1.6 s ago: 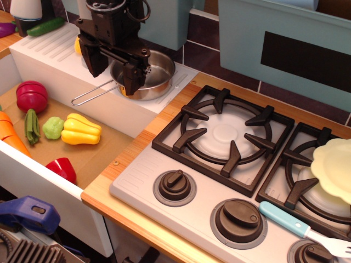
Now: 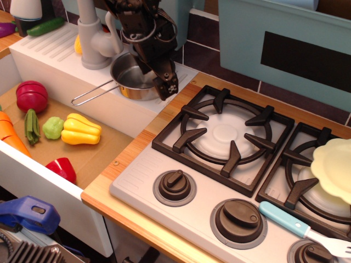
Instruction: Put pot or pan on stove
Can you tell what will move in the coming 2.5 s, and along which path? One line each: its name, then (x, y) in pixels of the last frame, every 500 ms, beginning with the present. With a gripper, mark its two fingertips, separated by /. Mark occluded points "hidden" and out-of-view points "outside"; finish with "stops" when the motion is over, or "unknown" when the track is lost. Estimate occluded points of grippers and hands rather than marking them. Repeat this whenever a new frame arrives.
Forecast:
steel pot with wire handle: (140, 76) (140, 76) (139, 78) (140, 82) (162, 78) (189, 80)
black robot gripper: (145, 73)/(163, 100) (145, 82)/(162, 105) (148, 90)/(160, 107) (158, 97)/(162, 104) (188, 96)/(193, 104) (218, 94)/(225, 103)

